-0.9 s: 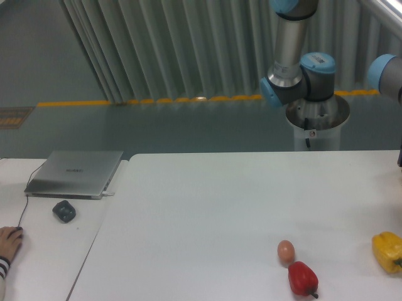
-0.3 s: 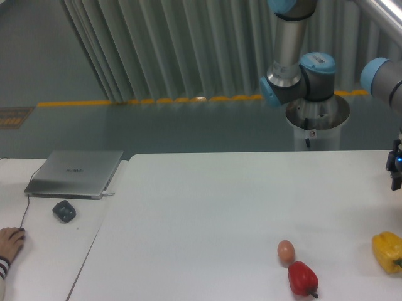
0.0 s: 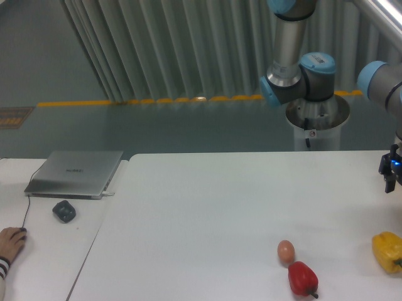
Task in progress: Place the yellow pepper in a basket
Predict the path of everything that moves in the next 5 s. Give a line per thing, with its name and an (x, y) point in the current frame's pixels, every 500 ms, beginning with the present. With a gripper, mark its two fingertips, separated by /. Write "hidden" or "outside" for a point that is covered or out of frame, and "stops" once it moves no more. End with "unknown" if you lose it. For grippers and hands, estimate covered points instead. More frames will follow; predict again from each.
yellow bell pepper: (389, 252) (389, 252) (389, 252) (389, 252) (389, 252) (390, 248) (393, 236) (396, 225) hidden hidden hidden
gripper: outside/(390, 193) outside/(379, 197) outside/(374, 216) outside/(378, 242) outside/(374, 246) outside/(376, 249) outside/(384, 246) outside/(389, 220) outside outside outside

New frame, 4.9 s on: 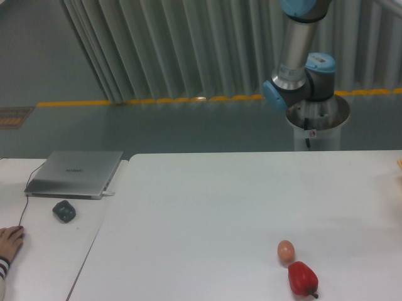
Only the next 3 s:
gripper: outside outside outside outside outside outside outside/(393, 174)

